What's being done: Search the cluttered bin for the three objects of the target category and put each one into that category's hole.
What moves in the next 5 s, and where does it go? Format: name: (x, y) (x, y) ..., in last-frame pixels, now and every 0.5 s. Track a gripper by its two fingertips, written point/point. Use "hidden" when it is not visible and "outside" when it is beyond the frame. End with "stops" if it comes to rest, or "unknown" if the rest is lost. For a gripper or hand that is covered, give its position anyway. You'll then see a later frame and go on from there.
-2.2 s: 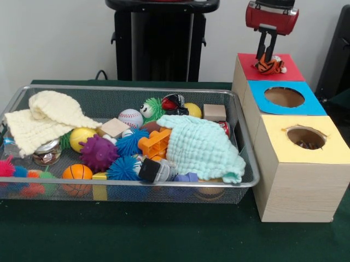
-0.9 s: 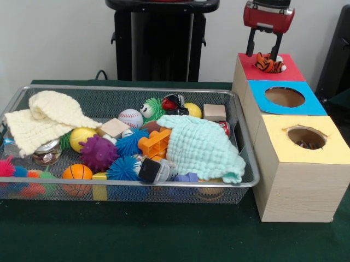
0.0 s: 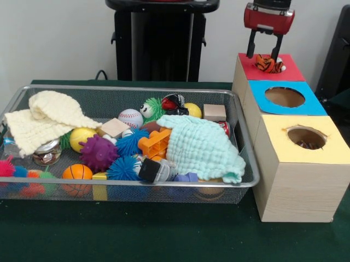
gripper: (265, 62)/(248, 58) (272, 48)/(255, 45) (265, 55)/(248, 51) (255, 53)/(255, 53) (258, 53)/(258, 53) (256, 62)/(256, 62) (255, 77)/(255, 77) (268, 81)/(255, 78) (269, 81)/(254, 78) (261, 80)/(261, 80) (267, 72)/(267, 72)

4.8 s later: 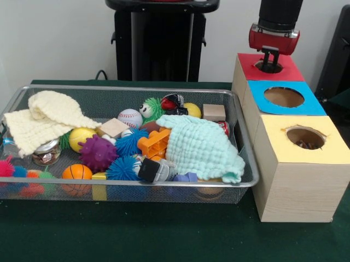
gripper: (262, 79)/(262, 79) (271, 56)/(271, 56) (258, 54)/(258, 54) (212, 69)/(212, 69) (191, 74)/(191, 74) (185, 85)/(185, 85) (169, 101)/(169, 101) (170, 104)/(170, 104) (160, 92)/(160, 92) (121, 74)/(121, 74) (126, 85)/(126, 85)

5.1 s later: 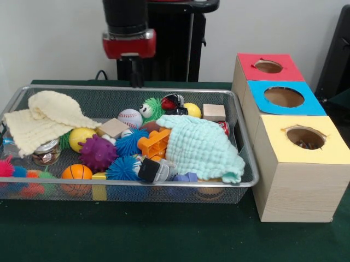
gripper: (138, 89)/(138, 89) (178, 104)/(178, 104) (173, 106)/(173, 106) (166, 106)/(166, 106) (162, 107)/(162, 107) (163, 109)/(163, 109) (172, 110)/(172, 110) (198, 102)/(198, 102) (216, 97)/(216, 97) (222, 92)/(222, 92) (206, 95)/(206, 95)

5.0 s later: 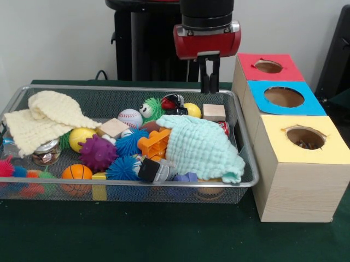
gripper: (206, 95)/(206, 95) (194, 108)/(194, 108) (193, 117)/(193, 117) (192, 120)/(192, 120) (208, 119)/(208, 119) (247, 111)/(229, 114) (236, 107)/(218, 109) (231, 106)/(213, 107) (218, 112)/(199, 112) (195, 126)/(176, 126) (198, 138)/(179, 138)

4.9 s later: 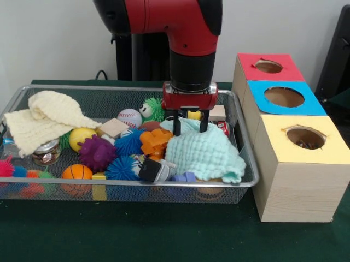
mint green cloth: (203, 150) (207, 150) (207, 149) (205, 148) (192, 143) (170, 138) (167, 134) (141, 114) (114, 112) (118, 116) (118, 131)
orange plastic building block: (157, 142) (165, 142) (165, 141) (165, 142) (162, 143) hidden (162, 142) hidden (167, 138) stops
gripper: (196, 136)/(177, 136) (205, 143)/(186, 144) (196, 147)/(196, 147) (195, 142)/(195, 142) (158, 112)/(158, 112) (137, 107)/(137, 107) (147, 106)/(147, 106) (116, 77)/(116, 77) (98, 72)/(98, 72) (108, 71)/(108, 71) (120, 72)/(100, 71)

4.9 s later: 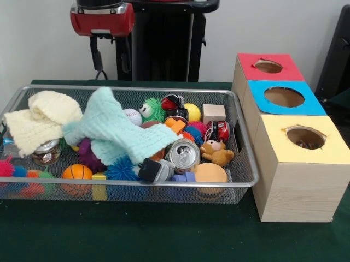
gripper: (120, 72)/(99, 71) (134, 73)/(113, 73) (187, 72)/(166, 72) (208, 79)/(188, 80) (203, 102)/(183, 104) (199, 111)/(180, 112) (211, 110)/(192, 112) (211, 117)/(193, 119) (212, 126)/(194, 127) (213, 126)/(195, 128) (215, 136)/(196, 138)

